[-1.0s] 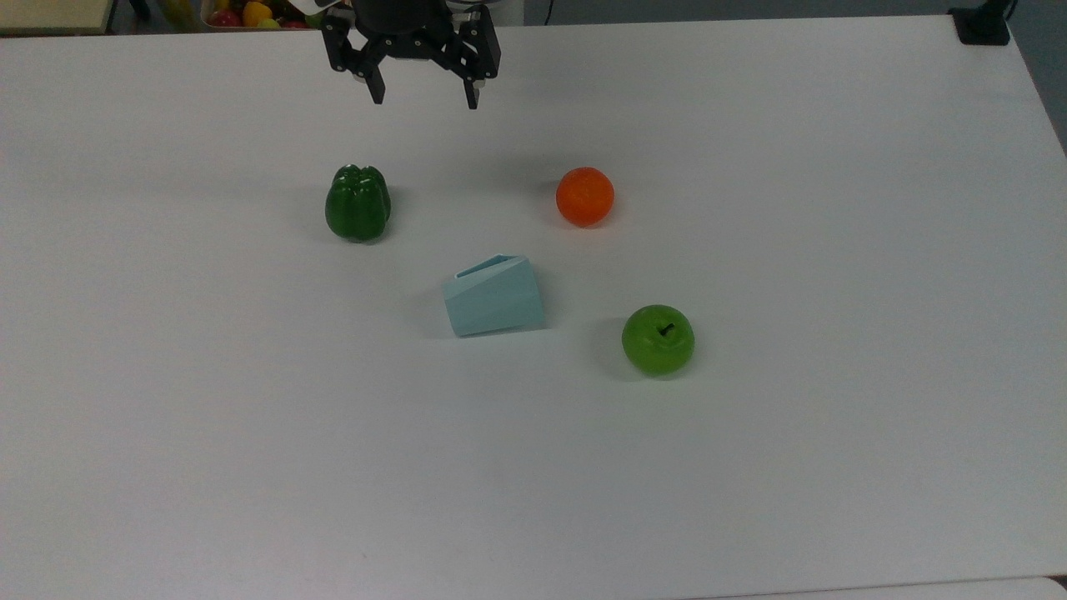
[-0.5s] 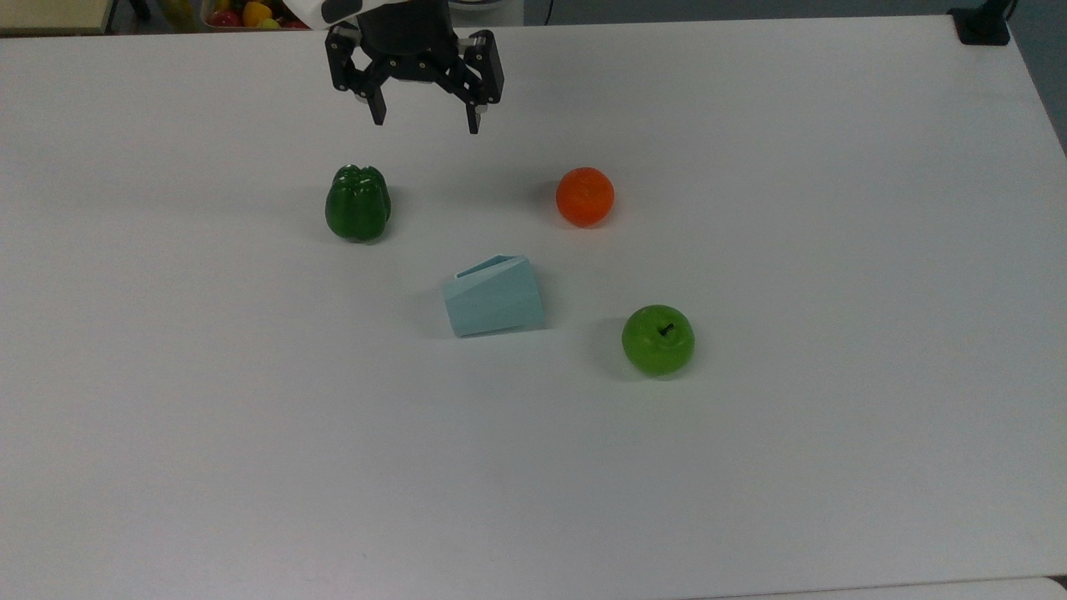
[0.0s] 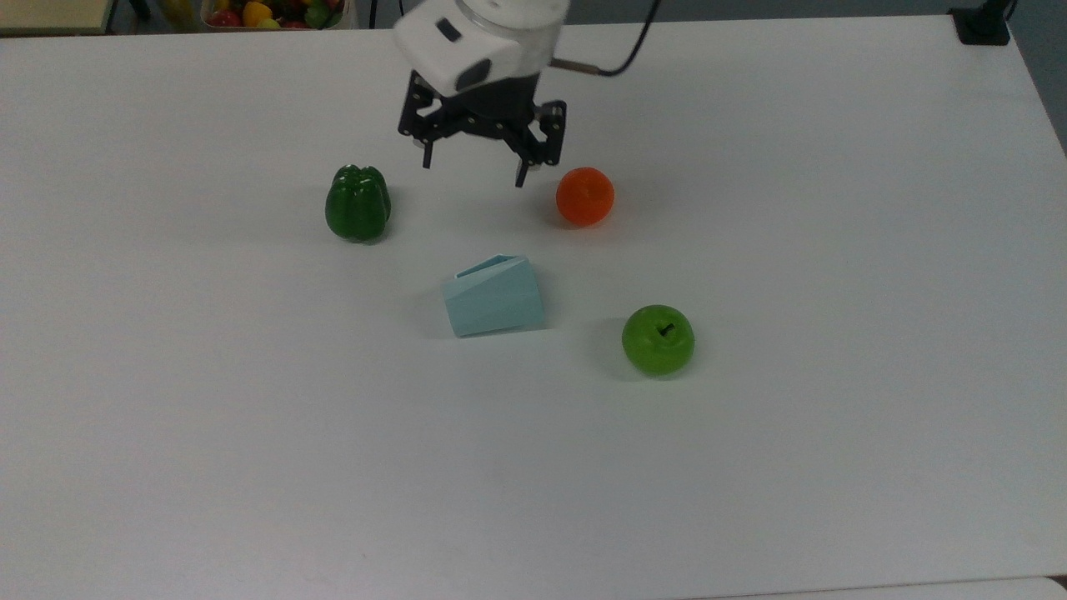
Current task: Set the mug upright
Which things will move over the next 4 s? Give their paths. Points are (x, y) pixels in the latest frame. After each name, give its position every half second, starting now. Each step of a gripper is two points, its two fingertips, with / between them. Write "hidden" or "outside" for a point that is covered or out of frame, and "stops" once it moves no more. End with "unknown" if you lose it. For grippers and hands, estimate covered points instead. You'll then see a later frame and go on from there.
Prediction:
light blue faceted mug: (495, 297) (495, 297) (495, 297) (496, 297) (506, 299) (562, 280) (545, 275) (538, 270) (535, 268)
gripper: (430, 164)/(514, 183) (465, 242)/(532, 265) (487, 263)/(551, 280) (478, 282)/(532, 289) (490, 287)/(511, 289) (527, 269)/(530, 269) (508, 266)/(510, 266) (501, 266)/(508, 266) (448, 221)/(516, 222)

